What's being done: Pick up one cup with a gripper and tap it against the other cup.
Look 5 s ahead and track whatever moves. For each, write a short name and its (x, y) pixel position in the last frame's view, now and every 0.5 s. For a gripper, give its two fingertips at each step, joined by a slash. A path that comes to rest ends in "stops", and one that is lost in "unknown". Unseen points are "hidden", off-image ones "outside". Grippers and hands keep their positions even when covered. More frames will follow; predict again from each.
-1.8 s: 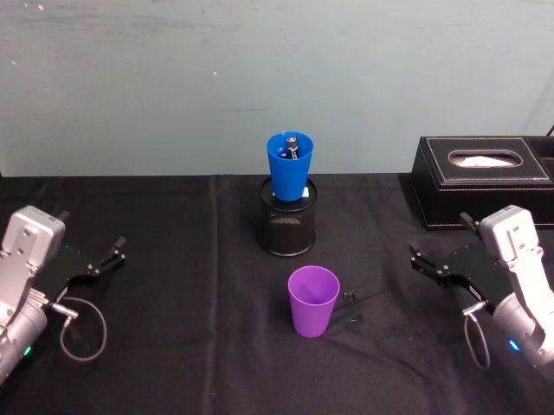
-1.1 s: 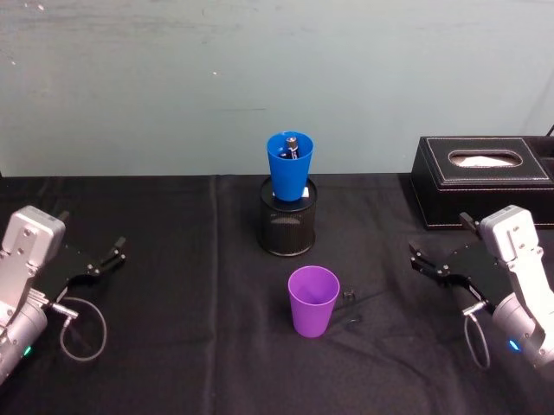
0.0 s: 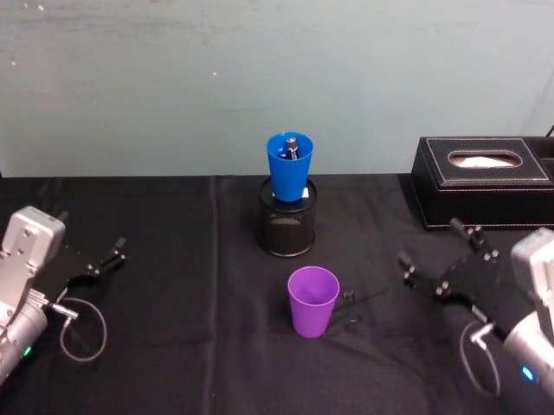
purple plastic cup: (313, 301) (313, 301) (313, 301) (313, 301) (313, 301) (313, 301) (312, 300) (312, 300) (313, 299) (311, 265) (310, 230)
robot's right gripper: (402, 258)/(450, 226) (350, 317)/(392, 276) (322, 316)/(359, 276) (304, 321)/(340, 281) (301, 315)/(336, 277) (289, 304)/(324, 267) (284, 303)/(319, 267) (283, 303)/(318, 267) (286, 299)/(314, 270) (282, 279)/(309, 251) (282, 225)/(310, 199)

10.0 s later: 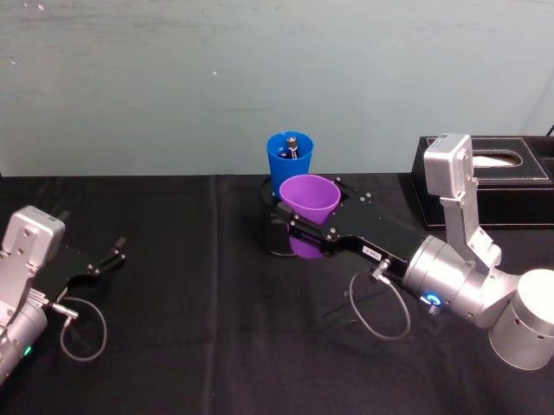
purple plastic cup: (309, 215) (309, 215) (309, 215) (304, 212) (300, 209) (297, 203) (299, 192) (300, 182) (301, 174) (301, 169) (300, 169)
robot's right gripper: (280, 210)/(309, 182) (280, 210)/(309, 182) (280, 210)/(309, 182) (279, 211)/(308, 185) (274, 206)/(302, 185) (269, 193)/(297, 172) (275, 177)/(303, 159) (274, 171)/(303, 154) (275, 163)/(305, 146) (275, 157)/(304, 140) (275, 157)/(304, 140)

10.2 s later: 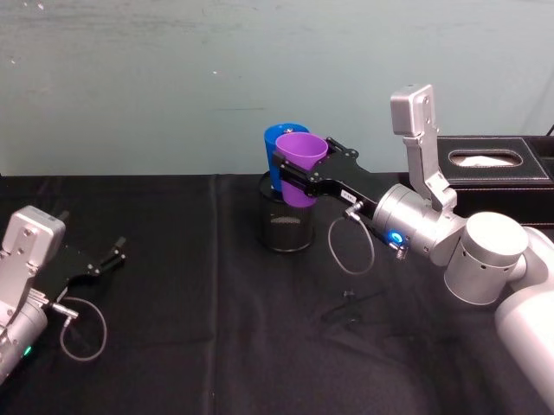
purple plastic cup: (300, 169) (300, 169) (300, 169) (300, 169) (300, 169) (299, 174) (298, 188) (307, 234) (316, 285) (320, 301) (320, 302)
robot's right gripper: (275, 158)/(304, 141) (275, 158)/(304, 141) (275, 158)/(304, 141) (275, 158)/(304, 141) (275, 158)/(304, 141) (274, 159)/(303, 142) (270, 177)/(300, 157) (282, 228)/(312, 205) (288, 284)/(318, 259) (294, 296)/(324, 271) (294, 295)/(324, 271)

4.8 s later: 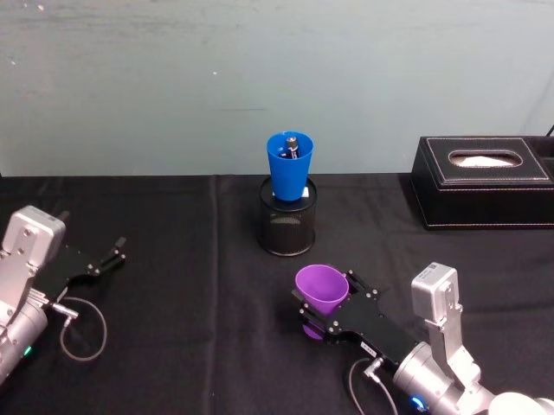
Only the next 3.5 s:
robot's right gripper: (294, 295)/(325, 271) (294, 295)/(324, 271) (289, 301)/(330, 268) (289, 262)/(334, 226) (371, 231)/(427, 216) (391, 244)/(446, 233) stops

